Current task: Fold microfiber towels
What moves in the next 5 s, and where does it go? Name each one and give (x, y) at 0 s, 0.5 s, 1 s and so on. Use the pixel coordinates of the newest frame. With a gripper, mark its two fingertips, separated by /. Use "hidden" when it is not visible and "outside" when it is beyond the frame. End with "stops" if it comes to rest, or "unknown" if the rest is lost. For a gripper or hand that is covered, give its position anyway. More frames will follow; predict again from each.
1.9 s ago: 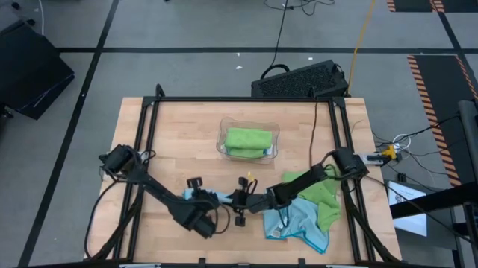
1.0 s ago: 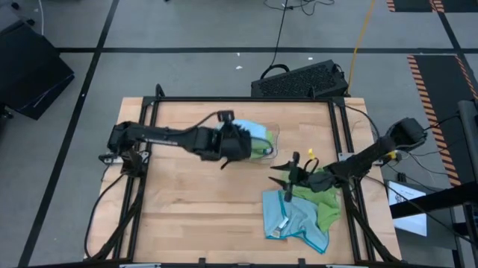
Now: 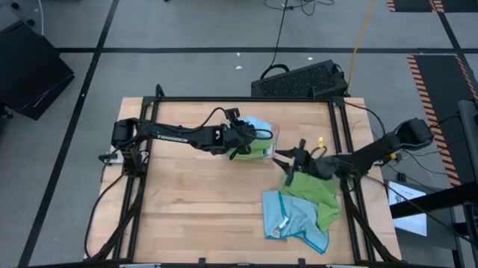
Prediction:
robot's left gripper: (248, 122)/(248, 123) (247, 123)/(248, 125) (247, 127)/(247, 129) (249, 131)/(249, 133) (249, 132)/(249, 136) (249, 134)/(249, 145) (240, 137)/(240, 146) (235, 138)/(234, 149) (231, 138)/(231, 139) (229, 142)/(229, 144) (224, 127)/(226, 138)
robot's right gripper: (271, 157)/(274, 151) (255, 142)/(255, 141) (262, 128)/(262, 128) (264, 123)/(264, 123) (266, 121)/(266, 121) (270, 128)/(270, 128) (266, 135)/(266, 135) (263, 146)/(263, 146) (263, 146)/(263, 146) (263, 144)/(263, 144) (258, 135)/(258, 135)

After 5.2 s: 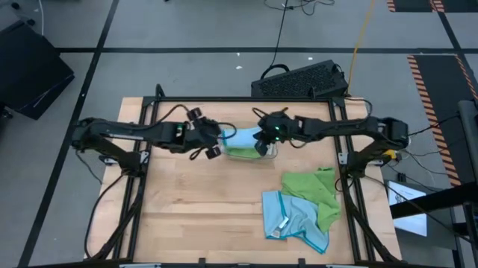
robot's left gripper: (215, 122)/(219, 132) (218, 144)/(222, 152) (219, 150)/(222, 158) (229, 142)/(232, 149) (230, 142)/(230, 142) (226, 147)/(226, 147) (227, 149)/(227, 149) (226, 186)/(226, 187) (229, 202)/(229, 202) stops
robot's right gripper: (253, 136)/(253, 136) (261, 132)/(261, 132) (259, 139)/(259, 139) (261, 141)/(261, 141) (272, 157)/(272, 156) (277, 157)/(277, 157) (276, 172)/(276, 172) (281, 199)/(281, 199) (285, 212)/(285, 211) (281, 204)/(281, 202) (283, 207)/(285, 200)

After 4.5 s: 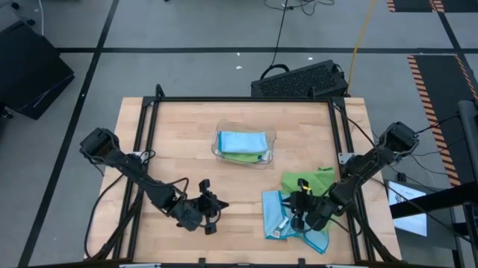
green microfiber towel: (314, 194) (314, 194) (314, 194) (317, 193) (317, 193) (313, 190) (307, 189) (298, 199) (288, 210) (280, 213) (274, 211)
robot's left gripper: (229, 204)/(229, 205) (230, 205)/(231, 205) (230, 204)/(230, 205) (230, 204)/(230, 205) (230, 204)/(230, 205) (230, 204)/(230, 205) (230, 205)/(230, 205) (228, 209)/(228, 210) (231, 205)/(231, 206) (245, 213)/(245, 223) (250, 202)/(254, 217)
robot's right gripper: (281, 204)/(281, 202) (283, 207)/(285, 200) (302, 199)/(306, 194) (304, 195)/(309, 190) (300, 188)/(304, 182) (298, 191)/(301, 186) (293, 189)/(293, 189) (285, 195)/(285, 195) (283, 208)/(283, 208) (285, 210)/(285, 210) (276, 207)/(276, 207)

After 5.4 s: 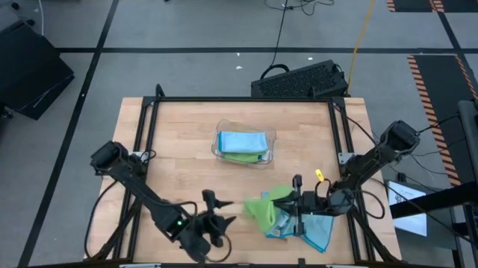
green microfiber towel: (267, 208) (267, 213) (268, 218) (268, 218) (267, 218) (262, 216) (256, 213) (256, 213) (256, 214) (256, 214) (241, 222)
robot's left gripper: (234, 202)/(237, 216) (240, 197)/(242, 211) (244, 211)/(242, 225) (245, 210)/(244, 222) (249, 218)/(248, 224) (241, 217)/(241, 217) (234, 213)/(234, 213) (229, 208)/(229, 208) (230, 207)/(230, 207) (232, 207)/(232, 207) (228, 225)/(228, 225)
robot's right gripper: (271, 202)/(271, 201) (271, 210)/(271, 209) (272, 214)/(272, 213) (273, 214)/(273, 213) (273, 214)/(273, 214) (271, 213)/(271, 213) (265, 211)/(265, 206) (273, 216)/(273, 207) (278, 227)/(278, 216) (262, 247)/(262, 235) (262, 233)/(264, 222)

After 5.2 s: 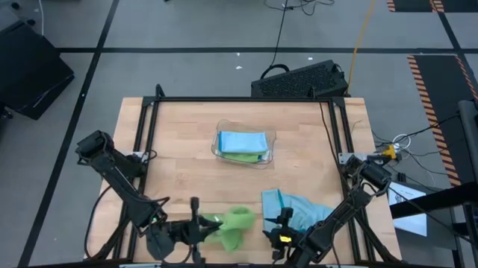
robot's left gripper: (225, 225)/(225, 226) (222, 210)/(223, 211) (221, 215)/(221, 215) stops
robot's right gripper: (262, 229)/(265, 218) (246, 234)/(248, 222) (246, 216)/(250, 206) (253, 208)/(256, 200) (250, 223)/(252, 215) (243, 225)/(246, 216) (244, 219)/(246, 211) (253, 211)/(253, 211) (252, 217)/(253, 212) (247, 219)/(250, 209) (245, 212)/(247, 206)

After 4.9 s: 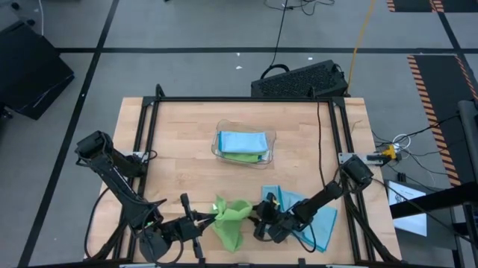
green microfiber towel: (230, 220) (230, 220) (231, 210) (231, 193) (228, 195) (229, 184) (229, 197) (224, 204) (221, 212) (223, 222) (223, 228)
robot's left gripper: (221, 215)/(221, 216) (221, 216)/(221, 217) (214, 210)/(214, 211) (196, 164)/(196, 164) (192, 179)/(192, 180) (185, 175)/(185, 175) (184, 186)/(184, 186) (183, 187)/(183, 187) (183, 224)/(183, 225) (184, 256)/(184, 257) (187, 259)/(187, 260)
robot's right gripper: (246, 212)/(249, 205) (246, 208)/(246, 207) (253, 199)/(253, 199) (261, 159)/(261, 159) (264, 161)/(264, 161) (261, 157)/(261, 157) (257, 168)/(257, 168) (251, 191)/(251, 191) (258, 205)/(258, 205) (258, 231)/(258, 231) (257, 225)/(257, 225)

